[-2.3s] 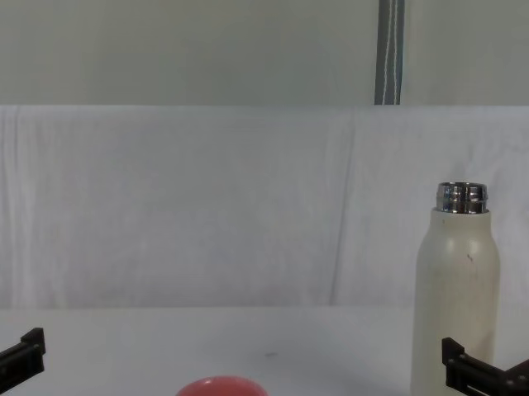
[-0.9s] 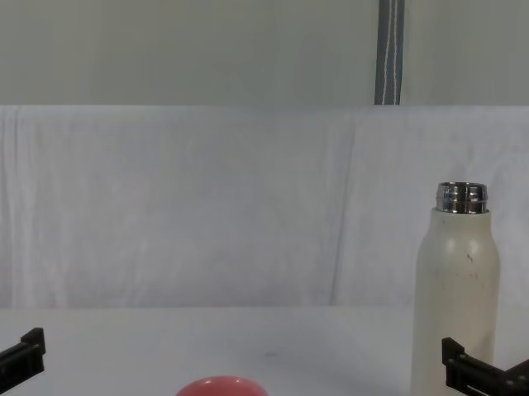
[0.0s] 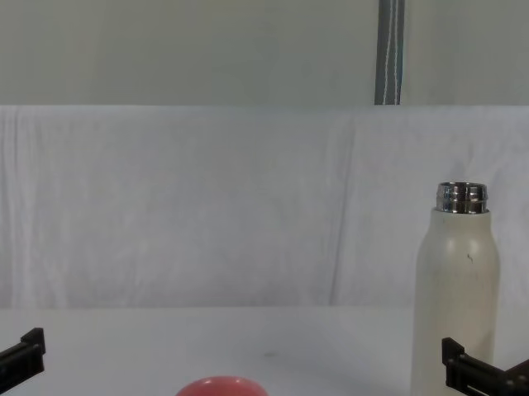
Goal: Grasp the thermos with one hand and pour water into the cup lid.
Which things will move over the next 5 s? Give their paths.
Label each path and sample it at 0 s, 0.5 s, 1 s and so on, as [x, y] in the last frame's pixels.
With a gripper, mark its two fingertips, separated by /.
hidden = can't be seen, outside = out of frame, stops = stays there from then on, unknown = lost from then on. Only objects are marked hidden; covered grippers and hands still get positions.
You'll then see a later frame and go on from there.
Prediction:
robot's right gripper: [444, 338]/outside [444, 338]/outside [447, 340]/outside [446, 329]/[527, 317] [451, 324]/[527, 313] [446, 323]/[522, 312] [445, 327]/[519, 317] [434, 328]/[506, 320] [421, 328]/[490, 322] [412, 328]/[480, 324] [413, 328]/[481, 325]

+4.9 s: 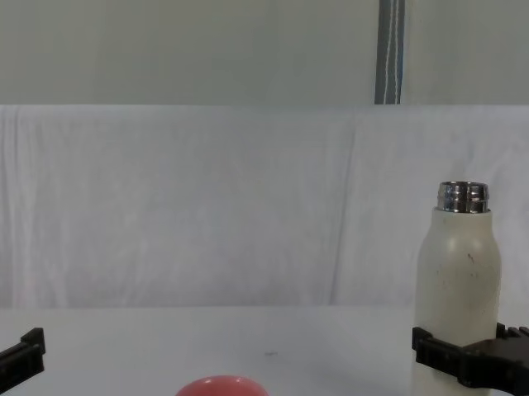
cream thermos with steel neck: [457, 315] [459, 314] [459, 314] [453, 308] [447, 291] [431, 281] [410, 287] [393, 302] [377, 311] [359, 315] [338, 319]
robot's right gripper: [413, 329]/[481, 325] [415, 328]/[480, 324] [415, 328]/[480, 324] [412, 326]/[477, 321] [406, 312]/[471, 289] [406, 306]/[465, 257] [394, 329]/[442, 259] [387, 344]/[429, 269] [372, 353]/[409, 276] [360, 352]/[392, 275] [341, 354]/[369, 277]

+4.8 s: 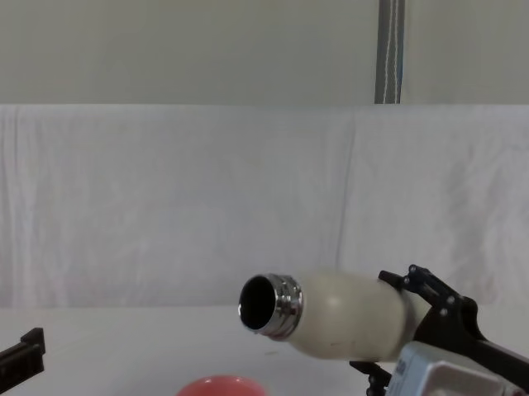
cream thermos with steel neck: [346, 317] [325, 322] [319, 320] [331, 316] [335, 309] [333, 305] [334, 300] [336, 297] [339, 297] [342, 297] [343, 301]
robot's right gripper: [349, 353]/[379, 276] [330, 357]/[356, 279] [327, 350]/[348, 274] [341, 344]/[360, 268] [344, 337]/[362, 261] [342, 333]/[359, 258] [342, 327]/[358, 253] [345, 324]/[360, 250] [348, 322]/[363, 249] [351, 324]/[365, 250] [351, 328]/[365, 255]

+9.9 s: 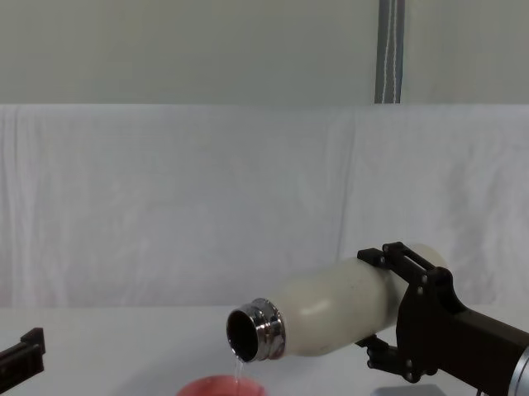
cream thermos with steel neck: [337, 303] [338, 303] [341, 303] [348, 302] [361, 293] [381, 278] [412, 262] [440, 260] [456, 270] [459, 288] [454, 290]
robot's right gripper: [346, 328]/[358, 254] [347, 328]/[359, 254] [349, 330]/[362, 256] [355, 333]/[374, 259] [362, 331]/[393, 260] [373, 322]/[415, 257] [384, 302]/[439, 253] [402, 287]/[464, 265] [415, 288]/[478, 279] [415, 308]/[479, 297] [405, 309]/[468, 298]

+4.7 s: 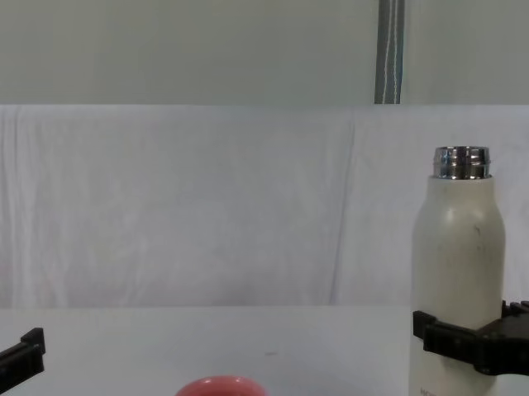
cream thermos with steel neck: [457, 291] [452, 290] [447, 289] [444, 292] [440, 298] [434, 305] [431, 314] [431, 314] [433, 314] [433, 314] [438, 314]
robot's right gripper: [414, 313]/[478, 303] [402, 306]/[465, 295] [400, 305]/[462, 296] [405, 312]/[467, 305] [400, 316]/[461, 309] [392, 325]/[454, 317] [390, 332]/[452, 323] [391, 332]/[453, 324] [390, 332]/[455, 323] [390, 332]/[455, 323] [408, 343]/[473, 337]

